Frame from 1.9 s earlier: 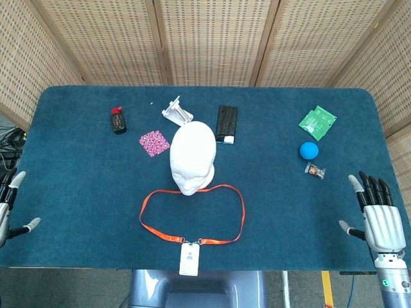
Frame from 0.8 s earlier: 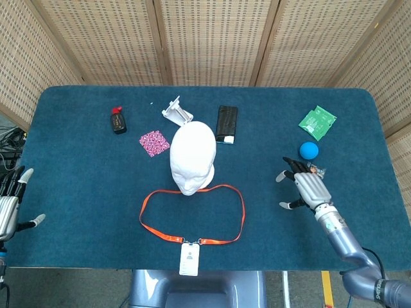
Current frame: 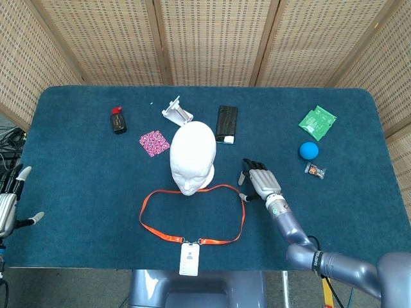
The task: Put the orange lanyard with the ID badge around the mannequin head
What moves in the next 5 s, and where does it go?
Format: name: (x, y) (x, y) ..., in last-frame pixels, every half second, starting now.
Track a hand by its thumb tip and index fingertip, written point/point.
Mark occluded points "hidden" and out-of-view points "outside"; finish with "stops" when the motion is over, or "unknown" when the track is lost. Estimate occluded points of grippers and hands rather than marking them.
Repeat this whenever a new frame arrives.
left robot hand: (42, 214)/(30, 167) (43, 214)/(31, 168) (43, 214)/(31, 168) (43, 213)/(31, 167) (43, 213)/(31, 167) (46, 213)/(35, 167) (62, 208)/(56, 168) (110, 194)/(112, 172) (147, 194)/(151, 179) (161, 198)/(165, 186) (164, 198)/(168, 189)
right robot hand: (240, 195)/(240, 184) (236, 193)/(237, 183) (234, 191)/(234, 184) (231, 189)/(231, 183) (231, 189)/(231, 185) (237, 195)/(237, 191) (241, 200)/(241, 196) (242, 200)/(242, 197) (245, 199)/(244, 195) stops

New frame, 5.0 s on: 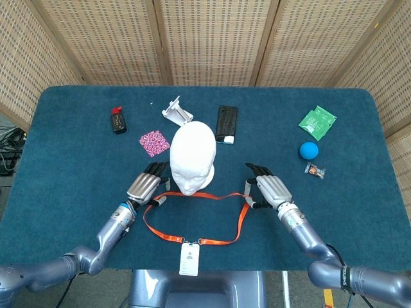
orange lanyard with ID badge: (195, 235) (195, 236) (195, 237) (193, 239) (195, 239) (197, 237) (197, 211) (202, 170) (204, 158) (204, 165) (204, 169)
left robot hand: (164, 198)/(168, 189) (164, 196)/(165, 193) (161, 197)/(162, 194) (155, 201)/(157, 198) (157, 204)/(159, 201) (159, 199)/(161, 195) (155, 172)/(157, 168) (154, 140)/(156, 136) (153, 122)/(155, 118) (160, 128)/(159, 96) (162, 131)/(159, 81)
right robot hand: (247, 198)/(247, 194) (247, 198)/(247, 195) (247, 202)/(247, 199) (243, 216)/(243, 213) (243, 222)/(242, 219) (248, 217)/(247, 214) (251, 184)/(250, 181) (254, 140)/(253, 136) (254, 119)/(253, 116) (252, 121)/(256, 91) (255, 121)/(263, 75)

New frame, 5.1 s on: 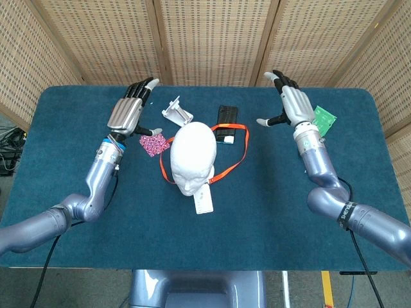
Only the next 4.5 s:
orange lanyard with ID badge: (204, 169) (204, 169) (204, 169) (204, 169) (204, 169) (204, 169) (206, 175) (209, 191) (210, 196) (210, 197)
left robot hand: (161, 130)/(158, 80) (94, 142)/(83, 90) (45, 184)/(24, 135) (48, 189)/(29, 140) (49, 189)/(32, 141) (50, 189)/(33, 141) (51, 189)/(34, 141) (51, 190)/(35, 142) (52, 190)/(35, 142) (47, 199)/(29, 152)
right robot hand: (258, 121)/(265, 74) (310, 127)/(319, 87) (305, 193)/(292, 153) (258, 210)/(241, 187) (232, 216)/(215, 200) (224, 219)/(208, 204) (225, 230)/(209, 216) (229, 253)/(211, 241) (236, 242)/(219, 230) (307, 219)/(300, 180)

